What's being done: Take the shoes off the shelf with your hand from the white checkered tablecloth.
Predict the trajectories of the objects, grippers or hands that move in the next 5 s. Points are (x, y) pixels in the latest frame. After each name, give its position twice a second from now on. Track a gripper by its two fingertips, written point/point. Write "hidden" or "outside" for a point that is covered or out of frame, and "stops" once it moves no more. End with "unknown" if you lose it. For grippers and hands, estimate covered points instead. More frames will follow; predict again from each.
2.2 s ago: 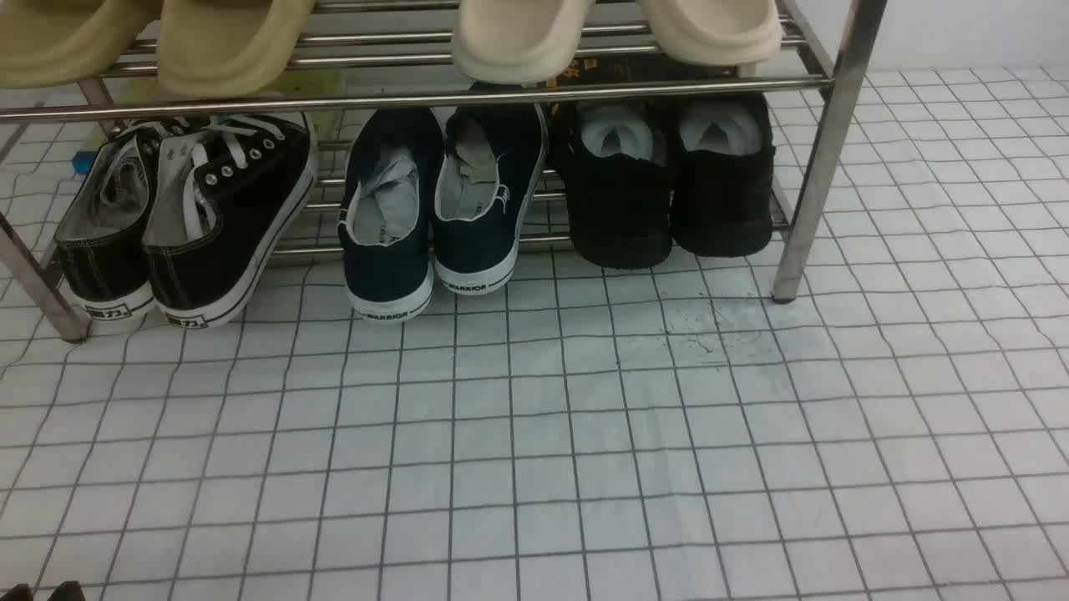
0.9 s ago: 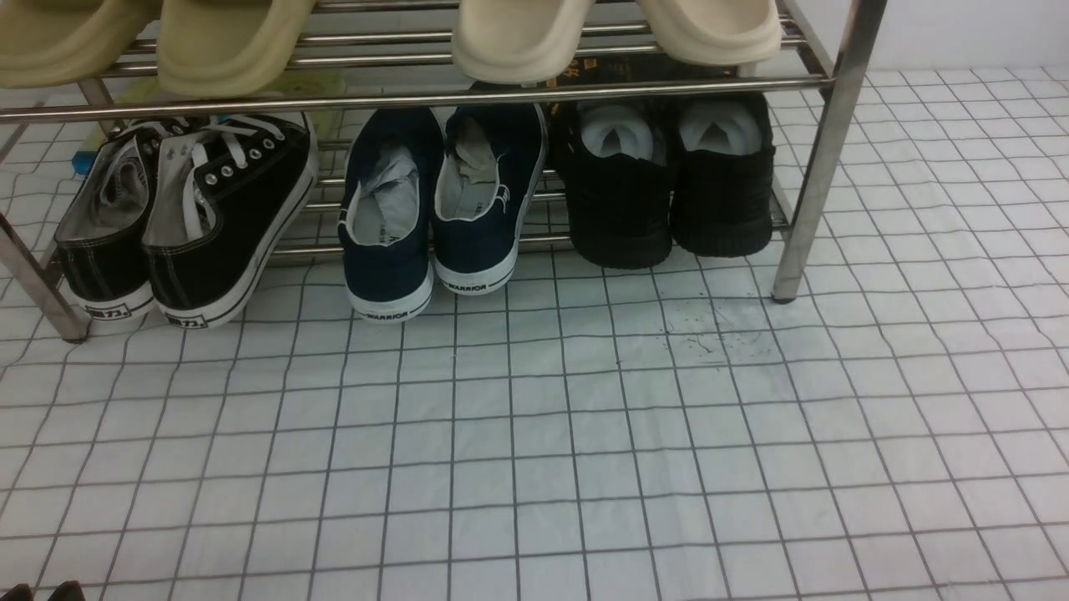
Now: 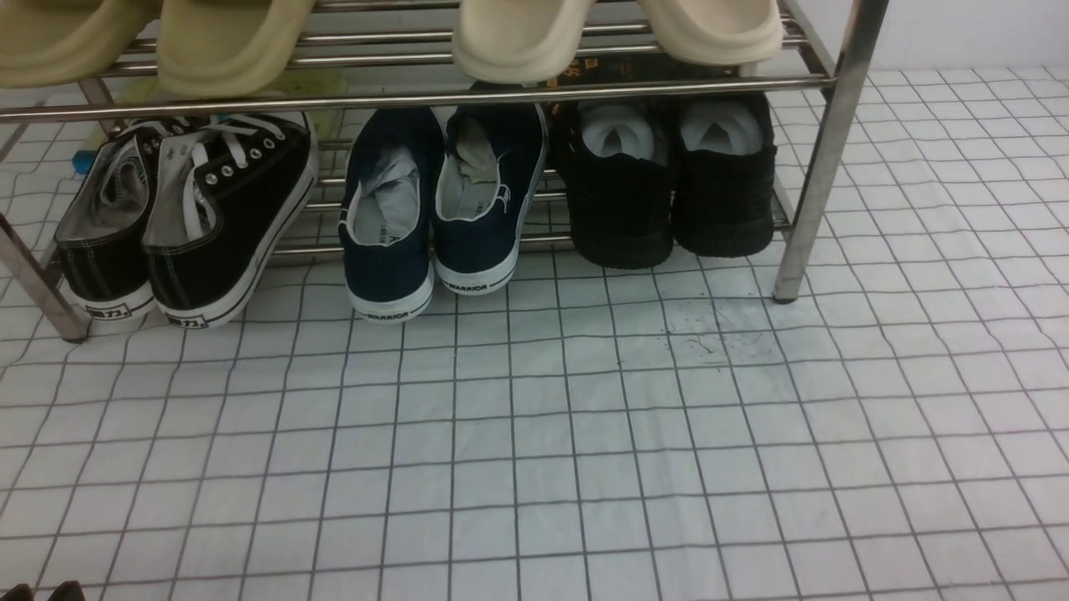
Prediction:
black knit sneaker: (613, 169) (613, 169) (613, 169) (613, 169) (613, 170) (613, 173) (613, 175) (647, 181) (681, 187) (676, 244) (673, 325)
robot's right gripper: outside outside (728, 380)/(731, 380) (591, 213)/(627, 194) (570, 181)/(622, 139) (583, 208)/(630, 163) (613, 208)/(620, 201) (640, 212)/(643, 209) (697, 167)/(700, 165) (609, 271)/(612, 267) (663, 386)/(667, 381)

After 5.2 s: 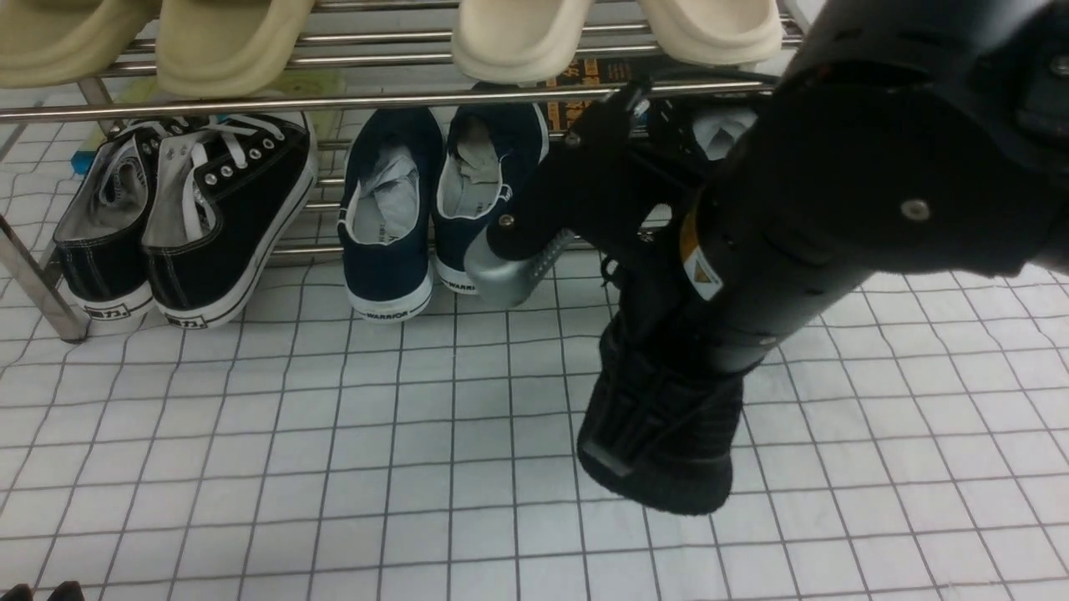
black knit sneaker: (671, 357) (609, 348) (593, 414) (591, 431) stops
black knit sneaker: (725, 172) (725, 172) (725, 172) (725, 172) (725, 172) (725, 172) (738, 200) (763, 288) (768, 352) (745, 414) (738, 429)
robot's right gripper: (643, 376)/(646, 371) (576, 377)/(579, 371) (557, 461)/(578, 415) (647, 281)/(647, 281) (659, 170)/(717, 145) (663, 196)/(714, 171) (711, 180)/(713, 179) (740, 294)/(742, 293) (727, 340)/(730, 339) (695, 407)/(723, 393) (817, 344)/(825, 340)

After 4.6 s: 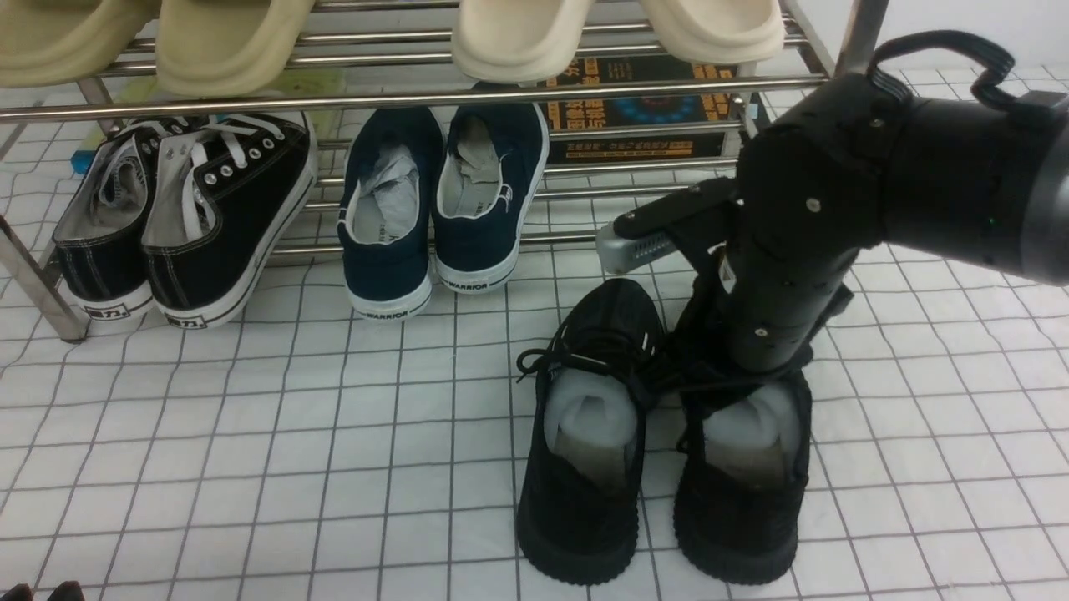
robot's right gripper: (692, 409)/(729, 390) (864, 359)/(864, 359) (826, 410)/(826, 410) (832, 447)/(833, 446) (1004, 456)/(1007, 455) outside outside outside outside stops

